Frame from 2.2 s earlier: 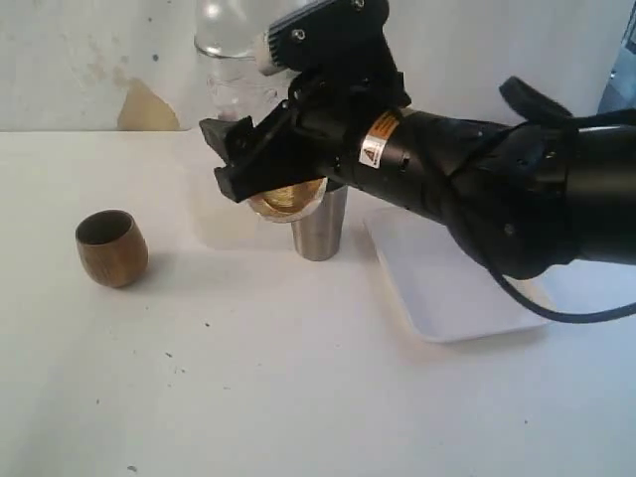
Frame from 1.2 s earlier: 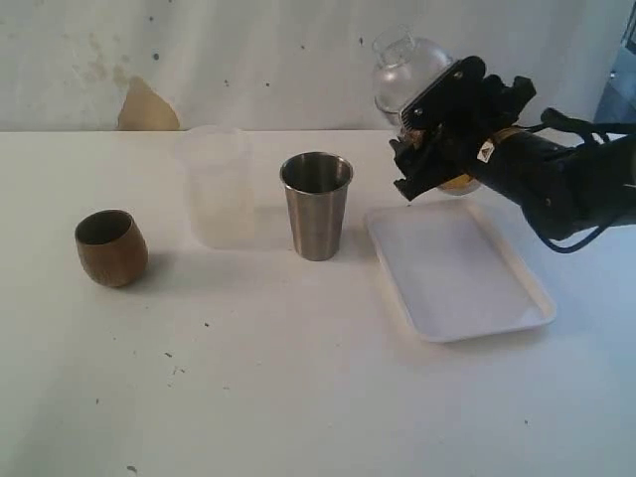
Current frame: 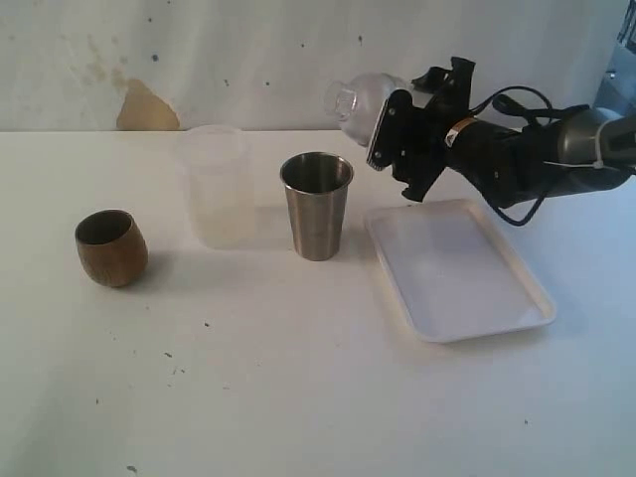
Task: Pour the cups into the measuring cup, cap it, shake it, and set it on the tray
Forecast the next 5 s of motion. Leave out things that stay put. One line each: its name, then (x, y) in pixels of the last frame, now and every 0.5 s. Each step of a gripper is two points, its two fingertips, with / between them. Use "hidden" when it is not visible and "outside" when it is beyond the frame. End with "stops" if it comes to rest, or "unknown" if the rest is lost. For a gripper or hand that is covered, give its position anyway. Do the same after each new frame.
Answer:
clear plastic shaker: (400, 122) (403, 125) (406, 127) (406, 121) (406, 110) (406, 106) (406, 102) (360, 76) (312, 72) (301, 82) (299, 82)
robot's right gripper: (383, 156)/(404, 94) (389, 160)/(398, 97) (393, 160)/(394, 97) (393, 151)/(391, 89) (394, 130)/(390, 66) (395, 130)/(388, 66) (391, 133)/(392, 67) (359, 115)/(376, 45) (301, 107)/(296, 39) (298, 109)/(280, 48) (294, 102)/(272, 42)

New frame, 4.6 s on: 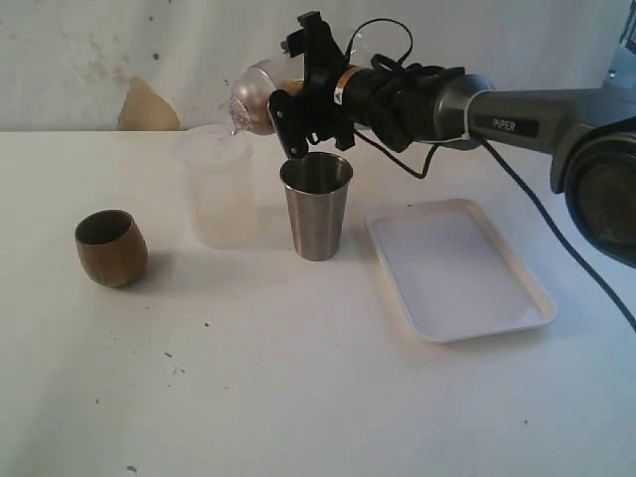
clear plastic shaker: (300, 84) (299, 82) (297, 80) (296, 78) (296, 77) (293, 72) (287, 66) (285, 59) (284, 58) (283, 55) (282, 53)
robot's right gripper: (296, 109)/(277, 49) (294, 102)/(271, 42) (294, 101)/(271, 42) (294, 101)/(271, 42) (294, 101)/(271, 41) (291, 96)/(269, 36) (286, 96)/(260, 41) (284, 73)/(252, 21) (283, 66)/(248, 17) (282, 64)/(247, 15) (281, 62)/(246, 12)

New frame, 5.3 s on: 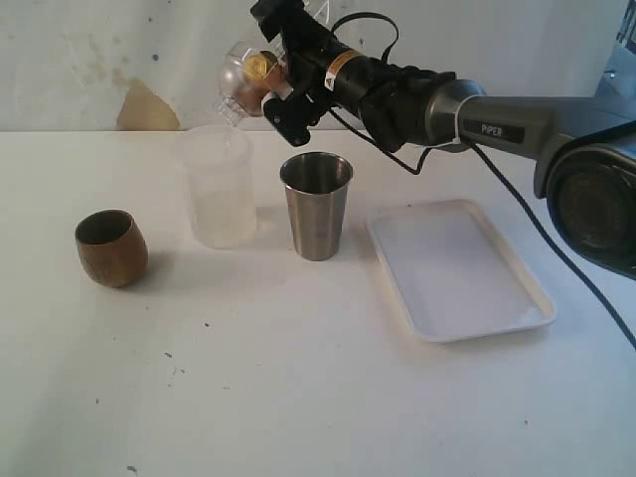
robot's right gripper: (281, 62)/(246, 12) (281, 62)/(246, 12) (281, 62)/(246, 12) (281, 62)/(246, 12) (281, 62)/(246, 12) (281, 62)/(246, 12) (281, 62)/(246, 12) (277, 56)/(243, 6) (275, 54)/(236, 9) (277, 43)/outside outside

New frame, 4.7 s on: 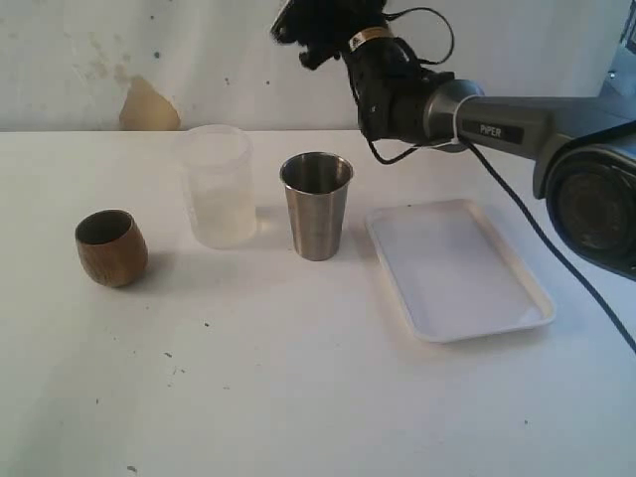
clear plastic shaker: hidden hidden hidden (423, 27) (495, 90) (464, 144) (455, 168) (458, 186) (458, 190) (449, 178) (441, 168)
robot's right gripper: outside outside outside (377, 40)/(446, 29) (450, 108)/(532, 105) (406, 168)/(478, 147) (404, 185)/(473, 178) (405, 204)/(473, 196) (405, 204)/(473, 196) (404, 202)/(472, 198) (381, 185)/(448, 177)

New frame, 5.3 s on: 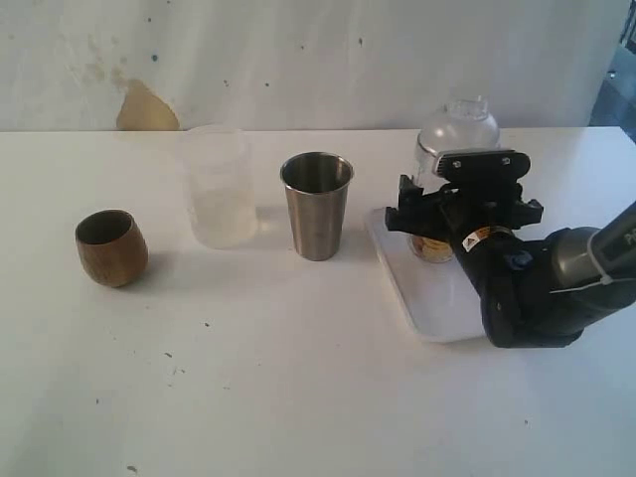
clear plastic shaker: (449, 180) (440, 188) (437, 193) (438, 195) (440, 191) (442, 181) (443, 181) (440, 195) stops
robot's right gripper: (391, 191)/(456, 186) (380, 205)/(444, 197) (381, 206)/(445, 195) (381, 200)/(449, 184) (388, 184)/(459, 171) (391, 169)/(464, 158) (393, 150)/(468, 139) (392, 163)/(473, 155) (390, 155)/(477, 137) (407, 84)/(508, 63) outside

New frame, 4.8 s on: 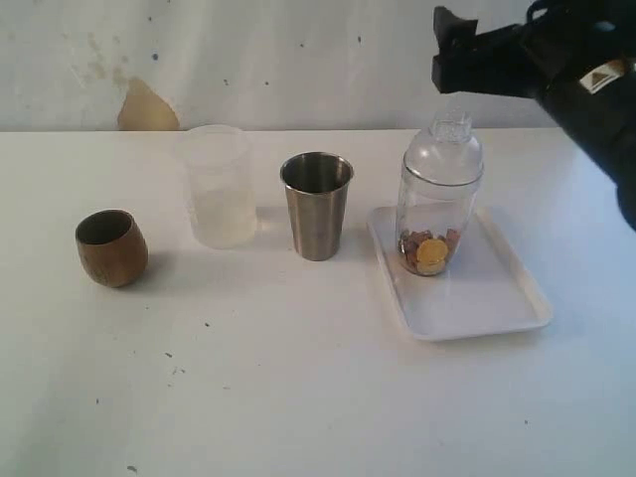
robot's right gripper: (428, 23)/outside outside outside outside outside outside outside outside stops

